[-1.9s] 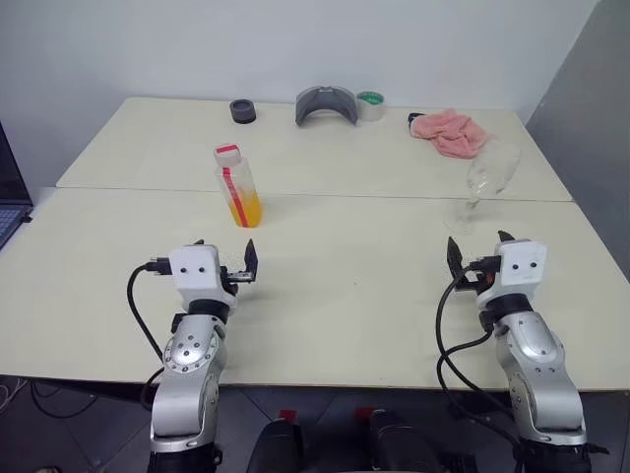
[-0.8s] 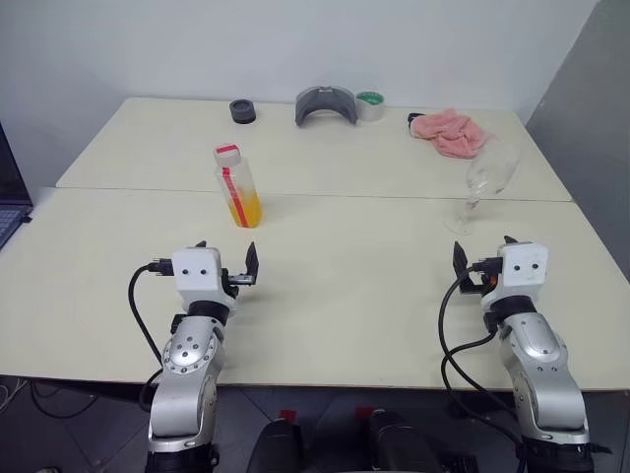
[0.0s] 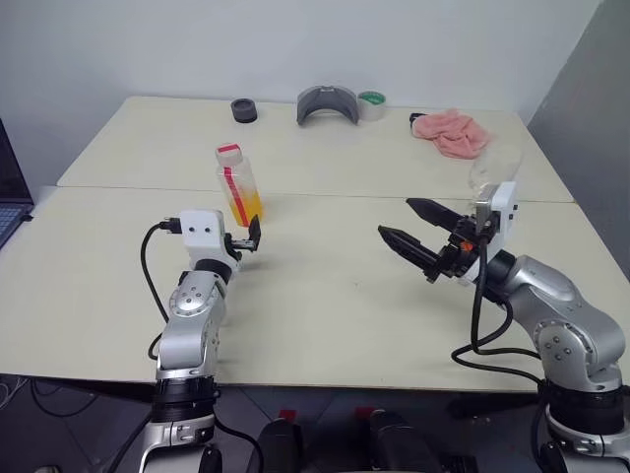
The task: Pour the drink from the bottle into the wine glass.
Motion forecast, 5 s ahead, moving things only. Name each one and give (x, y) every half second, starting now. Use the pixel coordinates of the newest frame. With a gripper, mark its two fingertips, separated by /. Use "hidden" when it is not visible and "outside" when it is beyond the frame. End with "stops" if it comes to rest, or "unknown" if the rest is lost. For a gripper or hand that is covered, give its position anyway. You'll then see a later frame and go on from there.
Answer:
clear bottle of orange drink: (239, 189) (239, 189) (239, 189) (239, 189) (239, 189) (239, 189) (244, 189) (267, 189) (328, 191) (351, 206) (354, 215)
white bottle cap with red stripe: (227, 154) (227, 154) (227, 154) (227, 154) (227, 154) (227, 154) (232, 152) (259, 151) (325, 150) (350, 164) (353, 172)
left gripper: (213, 215)/(256, 214) (214, 205)/(257, 203) (216, 191)/(259, 190) (219, 178)/(261, 177) (225, 167)/(266, 166) (227, 165)/(268, 164) (230, 163)/(262, 162) (258, 161)/(283, 164) (335, 158)/(356, 169) (365, 179)/(378, 197) (375, 186)/(382, 209)
right gripper: (378, 228)/(407, 200) (366, 234)/(392, 203) (367, 229)/(394, 199) (367, 225)/(396, 195) (369, 223)/(400, 193) (370, 223)/(402, 194) (369, 222)/(401, 193) (364, 210)/(398, 182) (354, 186)/(387, 159) (348, 178)/(378, 150) (339, 186)/(368, 154)

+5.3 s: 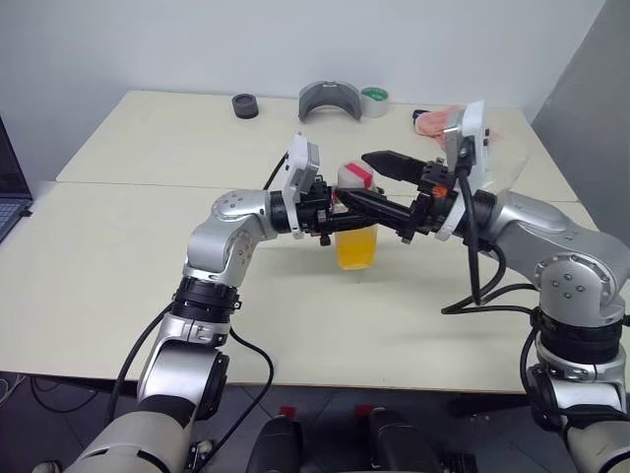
clear bottle of orange drink: (355, 220) (357, 220) (356, 225) (350, 243) (339, 233) (341, 219) (346, 216) (349, 217) (349, 227) (348, 239) (344, 228)
white bottle cap with red stripe: (355, 176) (357, 177) (357, 181) (352, 198) (340, 187) (341, 175) (347, 172) (351, 173) (354, 182) (353, 192) (345, 180)
left gripper: (381, 190)/(385, 216) (384, 191)/(387, 215) (383, 196)/(389, 221) (379, 213)/(388, 242) (369, 202)/(377, 230) (366, 190)/(375, 214) (372, 188)/(380, 211) (375, 189)/(383, 213) (377, 200)/(386, 226) (379, 211)/(389, 239) (376, 197)/(383, 226)
right gripper: (334, 191)/(361, 157) (328, 184)/(351, 155) (332, 182)/(344, 160) (334, 208)/(333, 178) (355, 208)/(351, 166) (330, 181)/(354, 144) (310, 175)/(345, 141) (313, 173)/(338, 148) (320, 185)/(329, 161) (329, 213)/(325, 177) (341, 226)/(344, 171)

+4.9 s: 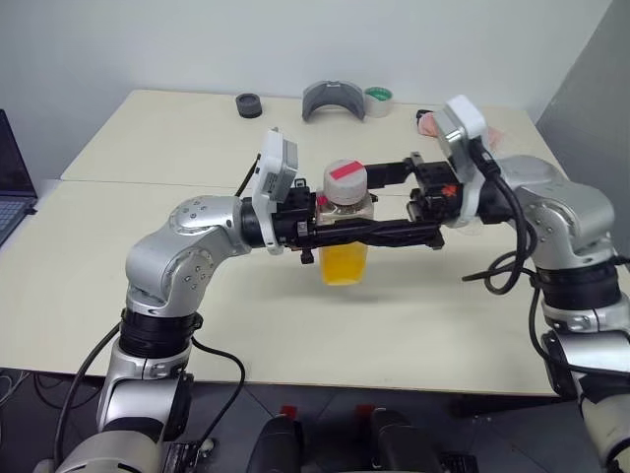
white bottle cap with red stripe: (345, 180) (344, 178) (350, 177) (352, 183) (353, 188) (351, 188) (343, 181) (343, 177) (335, 179) (327, 181) (311, 186)
left gripper: (377, 198)/(384, 228) (370, 194)/(379, 219) (377, 193)/(386, 219) (378, 199)/(387, 224) (380, 204)/(389, 230) (382, 207)/(391, 234) (372, 198)/(380, 223) (371, 193)/(380, 218) stops
right gripper: (348, 236)/(344, 177) (317, 190)/(344, 145) (304, 181)/(335, 145) (314, 183)/(332, 156) (335, 210)/(339, 171) (362, 249)/(352, 186) (343, 211)/(357, 164) (314, 178)/(350, 139) (333, 181)/(367, 142) (352, 184)/(385, 145) (360, 186)/(393, 146)

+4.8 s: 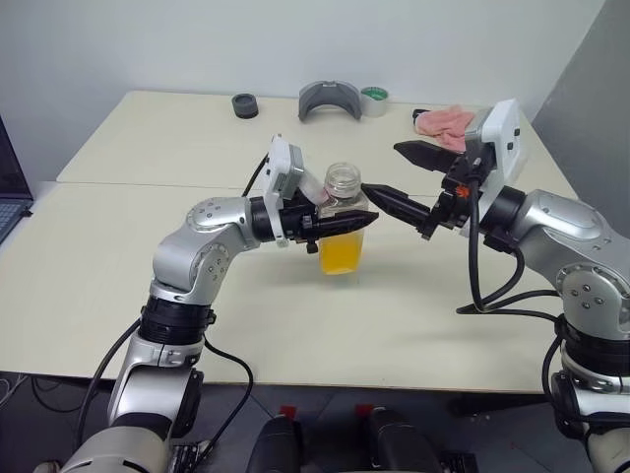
white bottle cap with red stripe: (311, 186) (311, 185) (311, 185) (311, 185) (311, 185) (311, 185) (310, 183) (311, 175) (316, 168) (335, 141) (395, 134)
right gripper: (360, 185)/(394, 146) (360, 187)/(393, 147) (356, 197)/(384, 150) (347, 222)/(366, 163) (325, 229)/(341, 177) (311, 222)/(326, 179) (298, 216)/(310, 179) (304, 199)/(312, 179) (313, 184)/(319, 177) (331, 158)/(340, 152) (387, 151)/(396, 146)

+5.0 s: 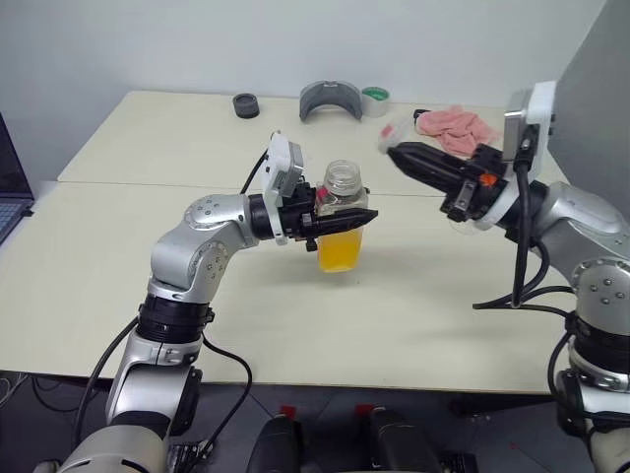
clear bottle of orange drink: (341, 217) (343, 217) (345, 218) (343, 222) (333, 215) (267, 180) (222, 192) stops
white bottle cap with red stripe: (395, 134) (447, 214) (445, 262) (430, 256) hidden hidden hidden hidden hidden hidden (432, 257)
left gripper: (369, 190)/(378, 213) (370, 189)/(380, 212) (372, 191)/(382, 214) (370, 195)/(380, 218) (354, 188)/(368, 209) (266, 154)/(292, 160) (208, 165)/(237, 165) (209, 164)/(239, 163) (201, 184)/(245, 184) (203, 210)/(248, 210) (261, 227)/(298, 238)
right gripper: (387, 151)/(396, 146) (438, 226)/(445, 223) (438, 268)/(446, 263) (419, 266)/(451, 241) (380, 237)/(401, 185) (353, 247)/(371, 196) (340, 244)/(357, 194) (340, 247)/(357, 197) (340, 248)/(360, 201) (343, 252)/(365, 208) (400, 246)/(433, 223)

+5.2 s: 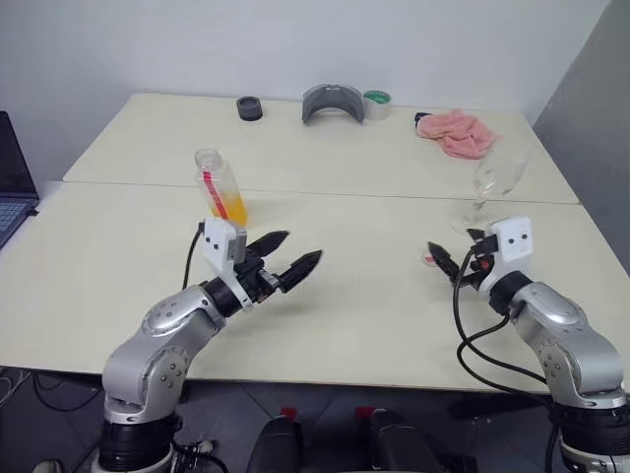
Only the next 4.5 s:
clear bottle of orange drink: (222, 193) (211, 194) (209, 194) (208, 195) (205, 196) (203, 197) (205, 197) (201, 198) (205, 197) (208, 197)
white bottle cap with red stripe: (432, 257) (427, 255) (426, 255) (425, 254) (423, 254) (420, 253) (420, 253) (419, 252) (423, 254) (423, 255)
clear wine glass: (488, 184) (483, 183) (483, 183) (481, 183) (470, 182) (395, 187) (319, 199) (314, 213) (317, 214) (319, 214)
left gripper: (289, 233)/(322, 250) (320, 228)/(344, 262) (324, 224)/(350, 258) (319, 225)/(345, 259) (312, 233)/(340, 265) (265, 267)/(301, 292) (216, 302)/(261, 318) (211, 301)/(260, 315) (212, 285)/(259, 297) (186, 258)/(233, 260)
right gripper: (428, 242)/(467, 230) (445, 224)/(484, 218) (448, 204)/(485, 200) (453, 198)/(483, 194) (453, 197)/(461, 195) (377, 205)/(384, 201) (303, 219)/(309, 214) (302, 236)/(311, 229) (311, 251)/(334, 229) (352, 264)/(372, 229)

